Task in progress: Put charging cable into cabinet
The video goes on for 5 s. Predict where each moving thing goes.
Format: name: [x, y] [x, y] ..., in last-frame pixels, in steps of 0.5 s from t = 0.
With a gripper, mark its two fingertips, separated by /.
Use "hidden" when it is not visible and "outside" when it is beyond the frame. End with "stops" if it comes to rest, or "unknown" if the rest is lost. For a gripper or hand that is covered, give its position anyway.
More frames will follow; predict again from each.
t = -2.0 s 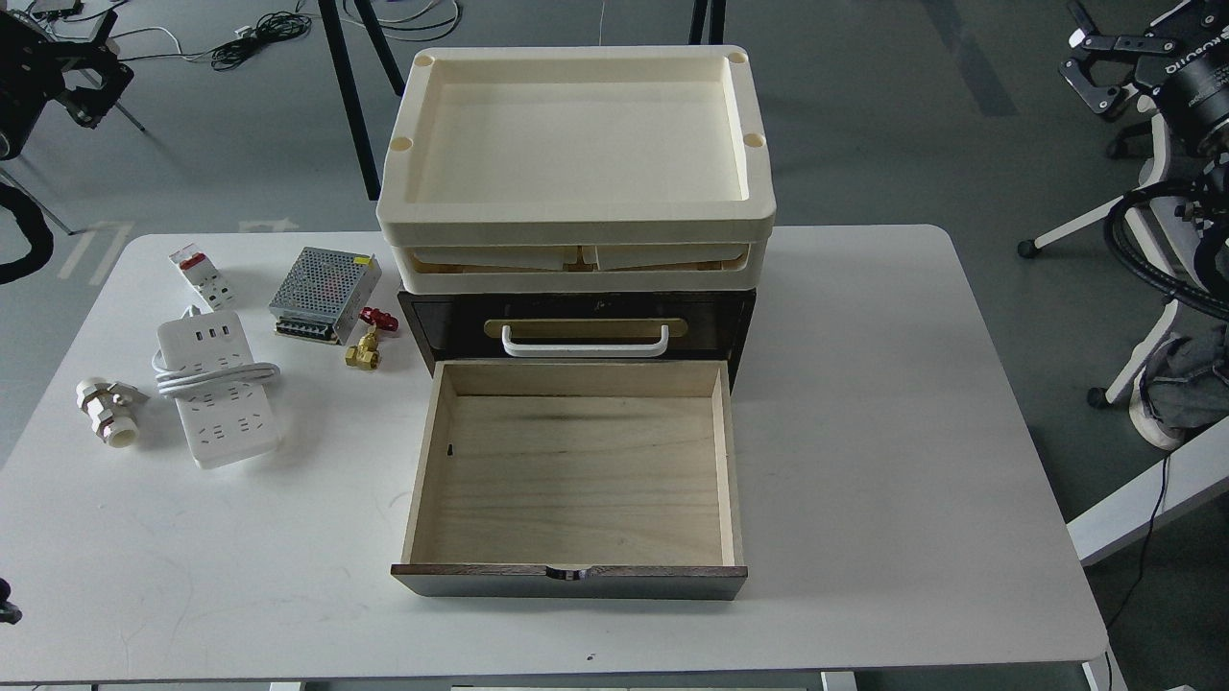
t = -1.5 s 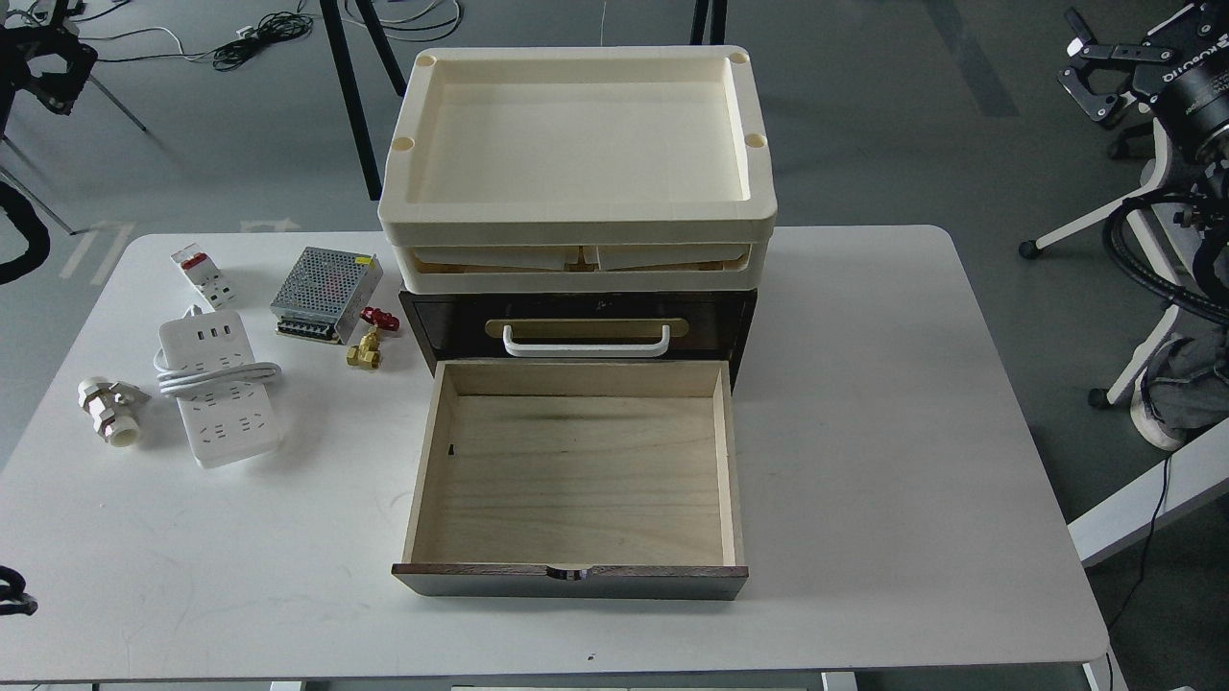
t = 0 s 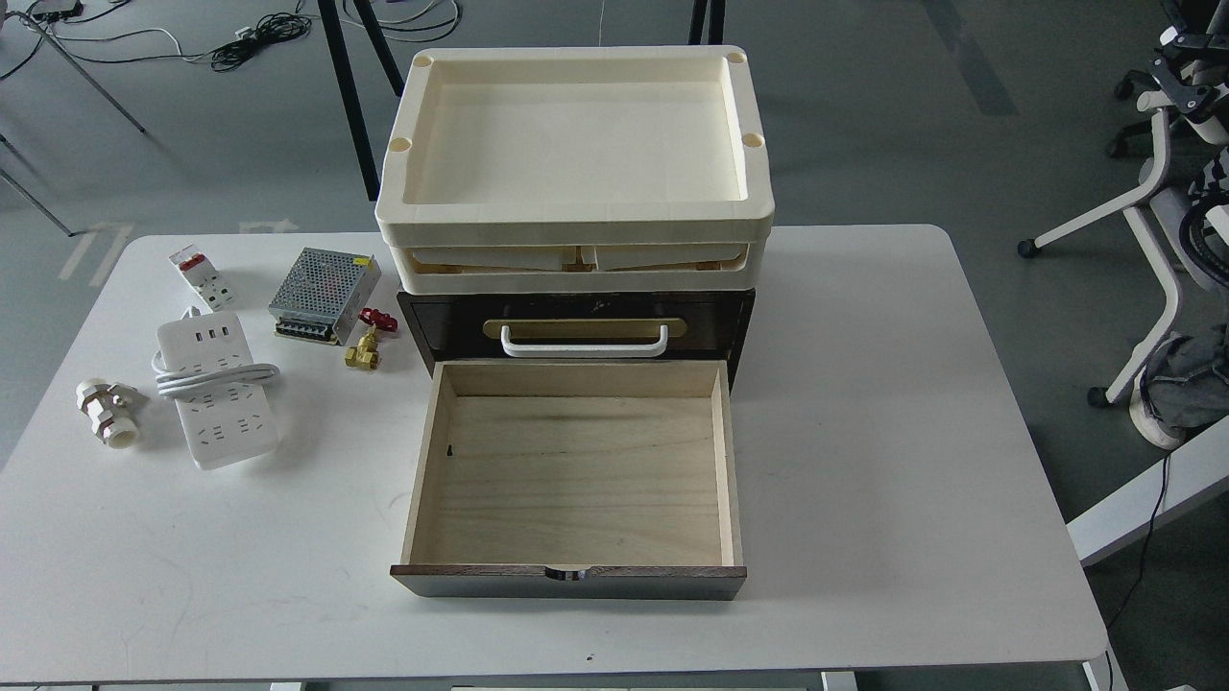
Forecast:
white power strip with wrapped cable: [217, 388] [217, 388] [217, 388] [217, 388] [217, 388] [217, 388] [217, 388] [217, 388] [217, 389] [217, 395] [194, 359]
robot's left gripper: outside [182, 398]/[114, 367] [186, 414]/[125, 366] [254, 415]/[202, 368] [260, 404]/[208, 359] [248, 418]/[198, 373] [249, 403]/[211, 368] [244, 397]/[209, 366] [232, 403]/[213, 384] [225, 395]/[223, 393] [221, 363]/[221, 363]
robot's right gripper: outside/[1177, 2] outside/[1171, 25] outside/[1167, 33] outside/[1166, 38] outside/[1166, 39] outside/[1166, 41] outside/[1164, 48] outside/[1177, 45] stops

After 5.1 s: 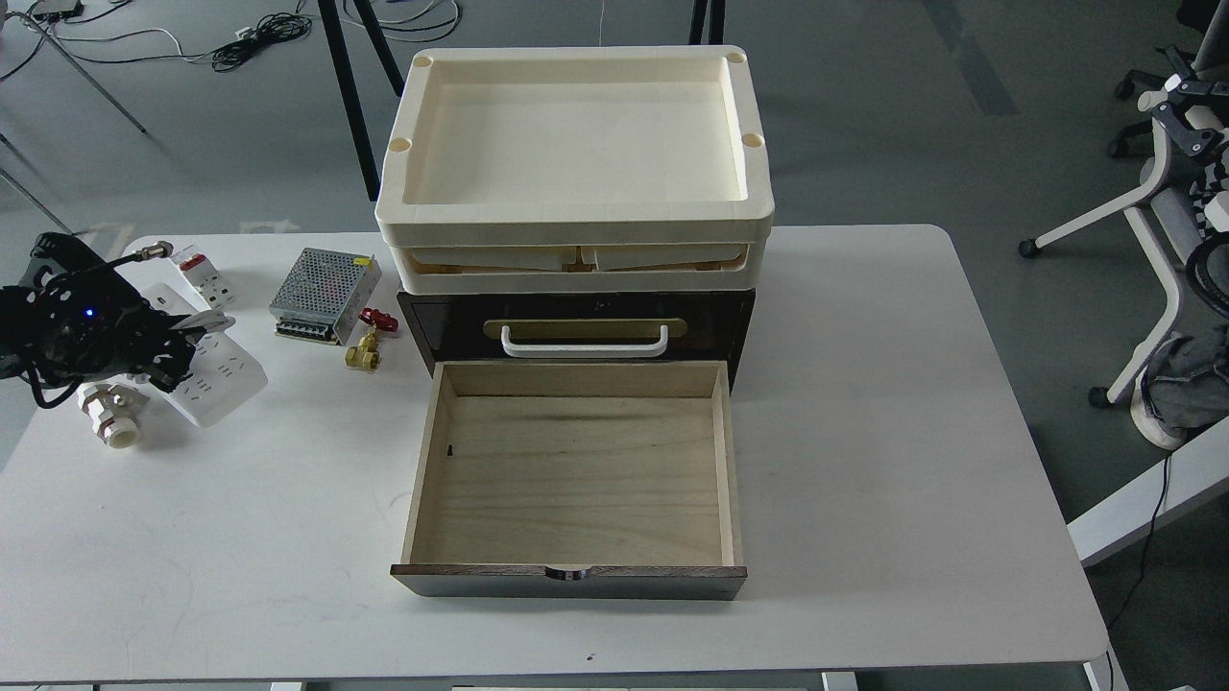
white power strip with wrapped cable: [190, 353] [215, 395] [264, 456] [435, 458] [570, 446] [615, 456] [575, 449] [549, 443] [551, 447] [558, 460] [567, 468]
robot's left gripper: [200, 350]/[200, 350] [125, 344]/[125, 344] [207, 419]/[207, 419] [406, 441]/[406, 441] [565, 373]/[565, 373] [590, 429]/[590, 429] [557, 428]/[557, 428] [533, 417]/[533, 417] [524, 409]/[524, 409] [517, 404]/[512, 404] [525, 401]/[492, 400]
robot's right gripper: outside/[1180, 52] outside/[1192, 41] outside/[1201, 29] outside/[1223, 11] outside/[1227, 25] stops

